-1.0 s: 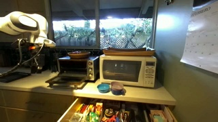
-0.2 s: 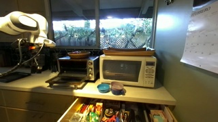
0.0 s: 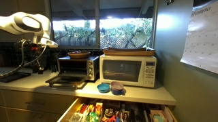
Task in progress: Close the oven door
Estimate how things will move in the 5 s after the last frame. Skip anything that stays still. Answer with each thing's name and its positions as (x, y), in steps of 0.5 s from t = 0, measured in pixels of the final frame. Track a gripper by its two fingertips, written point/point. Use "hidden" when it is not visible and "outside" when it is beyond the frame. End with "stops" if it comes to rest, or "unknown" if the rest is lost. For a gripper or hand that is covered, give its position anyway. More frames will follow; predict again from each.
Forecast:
toaster oven door: (67, 80) (67, 80) (67, 80) (67, 80) (67, 80) (67, 80) (67, 80) (67, 79) (67, 77) (68, 75) (69, 72)
gripper: (41, 74)/(36, 74) (52, 81)/(47, 76) (64, 85)/(60, 77) (65, 87)/(61, 78) (66, 86)/(62, 77) (72, 87)/(69, 78) (75, 87)/(72, 78) (78, 86)/(75, 77) (78, 84)/(75, 74) (78, 77)/(75, 68) (79, 71)/(76, 63)

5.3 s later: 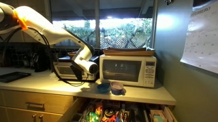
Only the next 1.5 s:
gripper: (81, 68)/(77, 60) (82, 68)/(78, 61) (80, 69)/(74, 62) (79, 61)/(70, 56)

